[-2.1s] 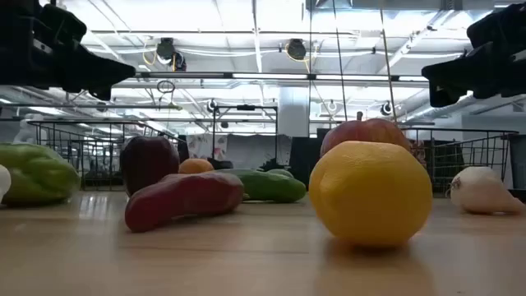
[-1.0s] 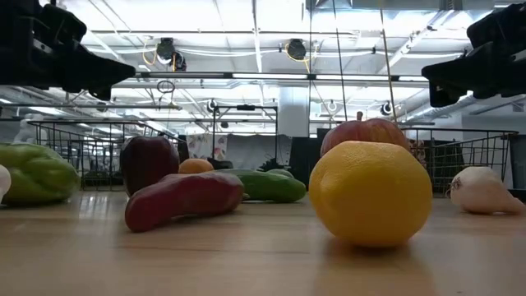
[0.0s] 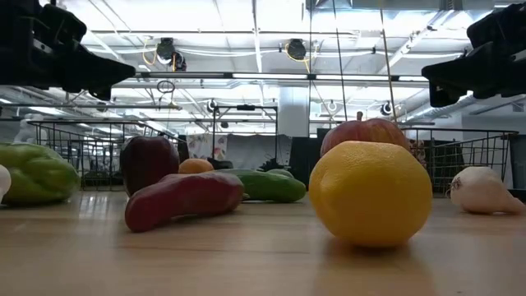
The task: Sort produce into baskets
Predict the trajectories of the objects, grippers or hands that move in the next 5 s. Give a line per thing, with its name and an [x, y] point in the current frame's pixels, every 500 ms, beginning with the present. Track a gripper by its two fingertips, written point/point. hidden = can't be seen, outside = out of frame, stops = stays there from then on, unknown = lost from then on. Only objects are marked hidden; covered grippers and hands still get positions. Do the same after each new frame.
robot's left gripper: [134, 73]/[133, 72] [134, 73]/[133, 72] [134, 73]/[133, 72] [134, 73]/[133, 72] [134, 73]/[133, 72] [134, 73]/[133, 72] [134, 73]/[133, 72] [137, 74]/[136, 73] [138, 70]/[138, 69] [139, 70]/[139, 69] [141, 49]/[141, 48]
robot's right gripper: [423, 73]/[423, 73] [423, 73]/[423, 73] [423, 73]/[423, 73] [422, 73]/[422, 73] [423, 73]/[423, 73] [423, 73]/[423, 73] [422, 72]/[422, 72] [420, 36]/[420, 36] outside outside [341, 51]/[341, 51]

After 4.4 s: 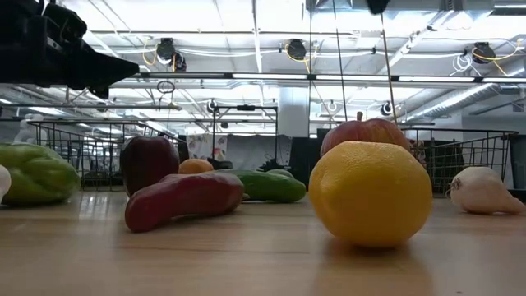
red-yellow apple: [366, 166] [366, 166] [366, 166] [366, 166] [366, 166] [366, 166] [366, 166] [366, 166] [366, 166] [364, 164] [351, 127]
robot's left gripper: [138, 69]/[138, 68] [141, 61]/[140, 60] outside outside [198, 15]/[197, 14] [198, 26]/[197, 24] [197, 36]/[196, 35] [199, 47]/[199, 46] stops
robot's right gripper: outside [338, 50]/[338, 50] [345, 51]/[345, 51] [351, 42]/[351, 42] [386, 62]/[382, 67] [361, 80]/[352, 94] [350, 105]/[340, 117] [360, 103]/[345, 116] [356, 111]/[350, 116] [355, 119]/[355, 119] [344, 78]/[344, 78]

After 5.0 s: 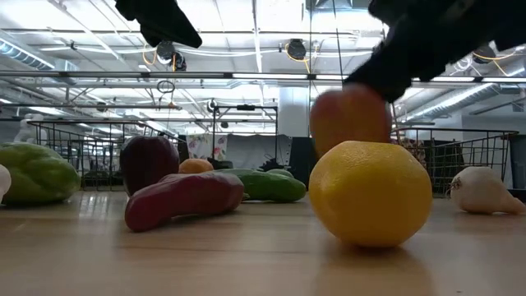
red-yellow apple: [351, 127] [353, 112] [355, 98] [358, 84] [375, 120] [390, 150] hidden hidden hidden hidden hidden
robot's left gripper: [201, 45]/[201, 44] [206, 34]/[206, 32] [200, 29]/[200, 28] [200, 31]/[200, 30] [216, 34]/[216, 33] [222, 45]/[222, 44] [222, 45]/[222, 44] [222, 45]/[222, 44] [222, 45]/[222, 44] [221, 46]/[221, 46] [192, 79]/[192, 78]
robot's right gripper: [344, 78]/[344, 78] [335, 8]/[335, 8] [342, 21]/[342, 21] [359, 65]/[359, 65] [375, 106]/[375, 106] [385, 141]/[385, 141] [378, 152]/[381, 152] [371, 145]/[382, 144] [354, 97]/[368, 100] [339, 68]/[343, 78] [327, 81]/[328, 91]

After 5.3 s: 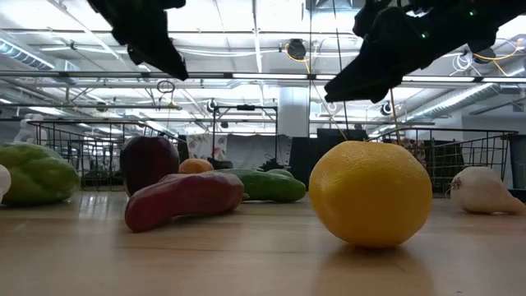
dark red apple: [150, 168] [150, 168] [150, 168] [146, 168] [130, 167] [112, 167] stops
robot's left gripper: [186, 79]/[186, 79] [161, 98]/[159, 91] [162, 121]/[159, 119] [166, 130]/[165, 130] [165, 139]/[163, 139] [172, 106]/[171, 105] [130, 115]/[127, 114] [133, 125]/[128, 124] [133, 128]/[129, 128] [134, 134]/[130, 135] [132, 135]/[131, 135]

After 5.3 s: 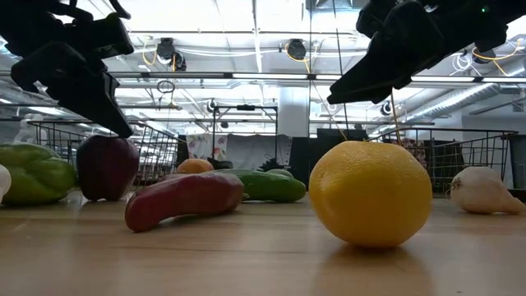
dark red apple: [108, 168] [116, 168] [116, 168] [117, 167] [116, 167] [115, 167] [114, 167] [118, 155] [152, 102] [200, 43] [240, 25]
robot's left gripper: [131, 135]/[131, 135] [140, 121]/[140, 121] [128, 134]/[126, 134] [136, 122]/[132, 122] [137, 128]/[132, 127] [137, 130]/[132, 129] [133, 138]/[131, 138] [134, 133]/[134, 133] [164, 72]/[164, 72] [212, 6]/[212, 6] outside
robot's right gripper: [330, 91]/[327, 100] [330, 91]/[327, 100] [331, 92]/[328, 101] [331, 92]/[328, 101] [331, 92]/[328, 101] [331, 91]/[328, 101] [331, 91]/[328, 101] [331, 91]/[328, 101] [330, 90]/[327, 99] [317, 57]/[316, 70] [293, 16]/[289, 52]

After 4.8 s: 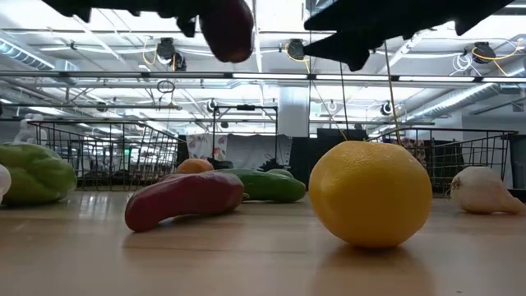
dark red apple: [227, 27] [260, 22] [265, 21] [277, 26] [285, 30] [286, 33] hidden hidden hidden hidden hidden
robot's left gripper: outside outside outside outside outside outside [240, 7]/outside outside outside outside outside
robot's right gripper: [304, 26]/[302, 51] [291, 2]/[282, 43] [282, 2]/[277, 40] outside/[276, 39] [280, 6]/[274, 36] [280, 11]/[274, 42] outside outside outside outside outside

